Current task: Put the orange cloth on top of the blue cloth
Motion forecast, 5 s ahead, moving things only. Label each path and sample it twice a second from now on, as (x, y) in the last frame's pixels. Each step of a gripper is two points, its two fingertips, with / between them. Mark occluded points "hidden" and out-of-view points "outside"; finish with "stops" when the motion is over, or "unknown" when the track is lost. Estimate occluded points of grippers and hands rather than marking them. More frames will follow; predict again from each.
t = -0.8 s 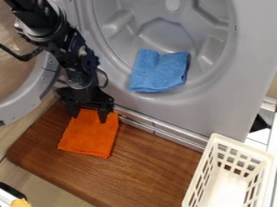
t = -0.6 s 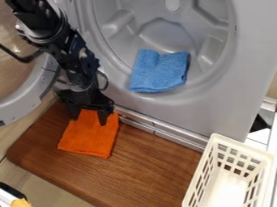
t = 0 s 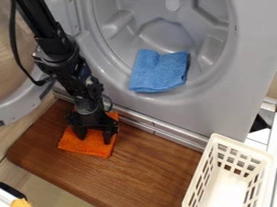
orange cloth: (89, 132) (92, 132) (90, 132) (96, 114) (114, 81) (142, 59) (149, 60) stops
black robot gripper: (82, 139)/(107, 144) (89, 137)/(103, 141) (90, 137)/(98, 140) (96, 121)/(101, 122) (112, 89)/(117, 90) (139, 67)/(145, 68) (143, 67)/(156, 71) (140, 62)/(163, 69) (124, 62)/(150, 70) (113, 70)/(139, 79) (109, 78)/(135, 87)

